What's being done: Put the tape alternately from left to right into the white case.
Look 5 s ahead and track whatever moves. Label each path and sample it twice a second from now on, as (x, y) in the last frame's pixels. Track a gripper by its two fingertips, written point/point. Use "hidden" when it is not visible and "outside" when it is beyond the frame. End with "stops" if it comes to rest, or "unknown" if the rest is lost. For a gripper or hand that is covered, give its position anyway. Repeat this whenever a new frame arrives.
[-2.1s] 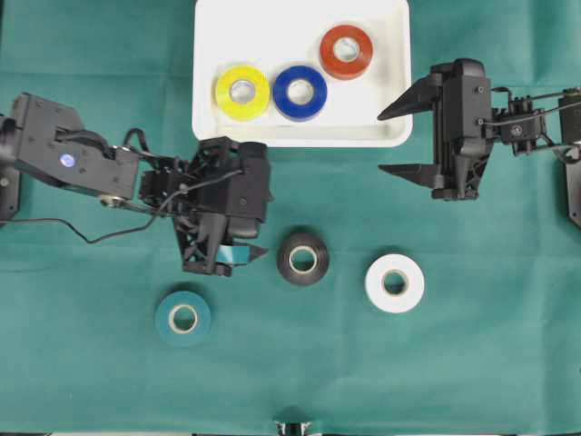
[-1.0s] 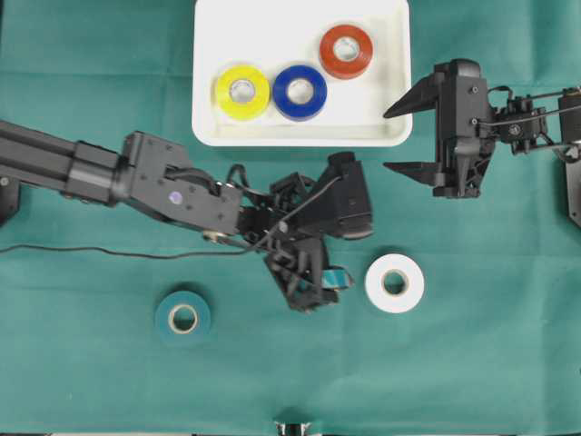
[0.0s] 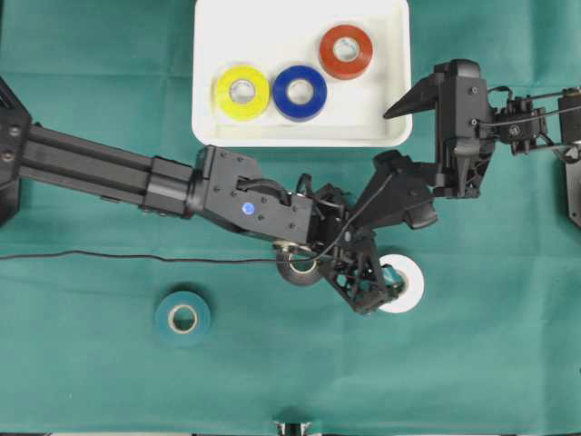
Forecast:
white tape roll: (394, 283) (394, 283) (394, 283) (391, 285) (386, 283) (380, 280) (374, 274) (355, 247) (322, 190) (290, 127) (264, 82)
robot's left gripper: (369, 237)/(396, 290) (376, 242)/(403, 292) (372, 242)/(398, 291) (378, 258)/(387, 273) (374, 257)/(382, 272) (374, 252)/(382, 268) (368, 249)/(376, 265) (346, 221)/(355, 237) (312, 163)/(322, 177) (277, 101)/(288, 113) (247, 59)/(260, 68)

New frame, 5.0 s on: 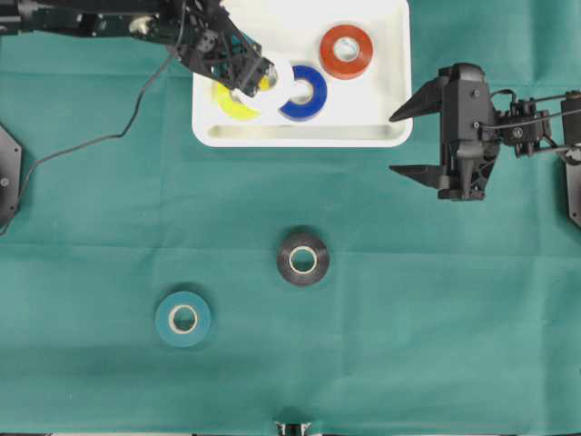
white tape roll: (263, 81) (257, 43) (253, 37) (246, 35) (244, 32) (246, 36) stops
robot's left gripper: (246, 58)/(259, 67) (236, 16)/(250, 24) (233, 17)/(246, 24) (226, 17)/(239, 25) (213, 10)/(245, 29) (213, 10)/(244, 29) (227, 34)/(256, 57) (229, 82)/(253, 112) (229, 134)/(242, 173) (219, 165)/(221, 208) (217, 164)/(219, 207)

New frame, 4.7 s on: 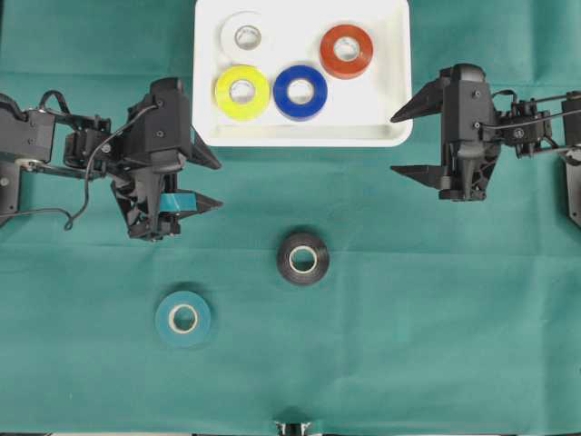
black tape roll: (302, 259) (302, 259) (302, 259) (302, 259) (302, 259) (302, 259) (302, 259) (302, 261) (302, 263) (304, 263) (316, 244)
robot's right gripper: (395, 174)/(399, 119) (396, 191)/(397, 136) (377, 242)/(368, 186) (351, 287)/(338, 230) (336, 305)/(321, 249) (324, 302)/(311, 248) (319, 299)/(308, 246) (315, 298)/(305, 253) (311, 280)/(310, 274) (310, 292)/(308, 286) (322, 274)/(320, 267)

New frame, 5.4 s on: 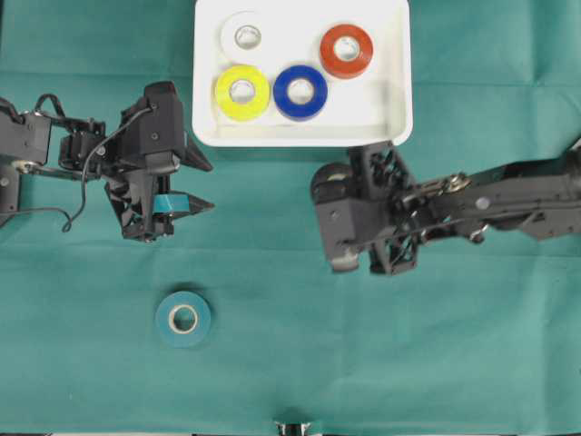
black tape roll: (338, 188) (353, 122) (358, 96) (361, 98) stops
robot's left gripper: (210, 166)/(212, 208) (210, 166)/(212, 208) (210, 166)/(212, 208) (210, 166)/(212, 208) (210, 166)/(212, 208) (210, 166)/(212, 208) (210, 166)/(212, 208) (210, 166)/(212, 208) (209, 183)/(208, 226) (198, 240)/(188, 284) (176, 275)/(159, 318)
robot's right gripper: (340, 216)/(339, 209) (352, 149)/(353, 143) (359, 115)/(360, 108) (364, 113)/(365, 107) (359, 138)/(369, 83) (360, 137)/(369, 84) (361, 169)/(364, 113) (381, 207)/(377, 149) stops

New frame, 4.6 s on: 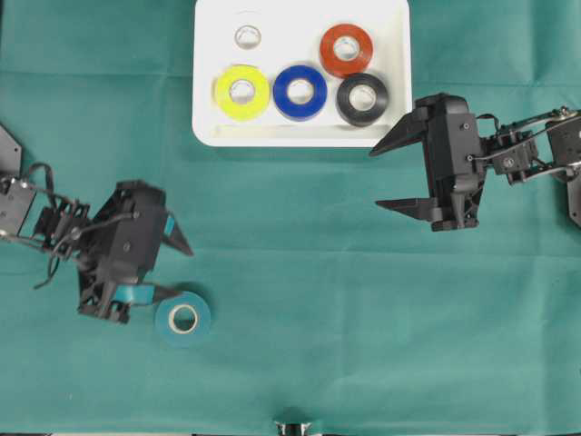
teal tape roll: (182, 319) (182, 319) (182, 319) (182, 319) (183, 319) (184, 321) (197, 299) (218, 259) (249, 187) (271, 122) (283, 76)
robot's left gripper: (192, 250)/(180, 295) (176, 275)/(159, 318) (190, 280)/(176, 322) (200, 284)/(186, 324) (196, 294)/(191, 308) (197, 295)/(192, 310) (199, 297)/(194, 312) (226, 238)/(224, 254) (253, 159)/(254, 174) (270, 93)/(275, 107) (279, 49)/(285, 62)

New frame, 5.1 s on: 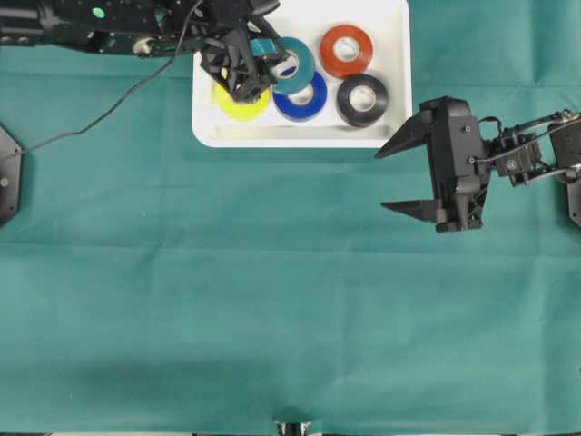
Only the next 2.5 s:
teal tape roll: (286, 65) (287, 50) stops
robot's left gripper: (281, 38)/(287, 51) (280, 23)/(287, 36) (272, 4)/(297, 55) (272, 12)/(295, 64) (258, 53)/(274, 110) (238, 99)/(246, 160)

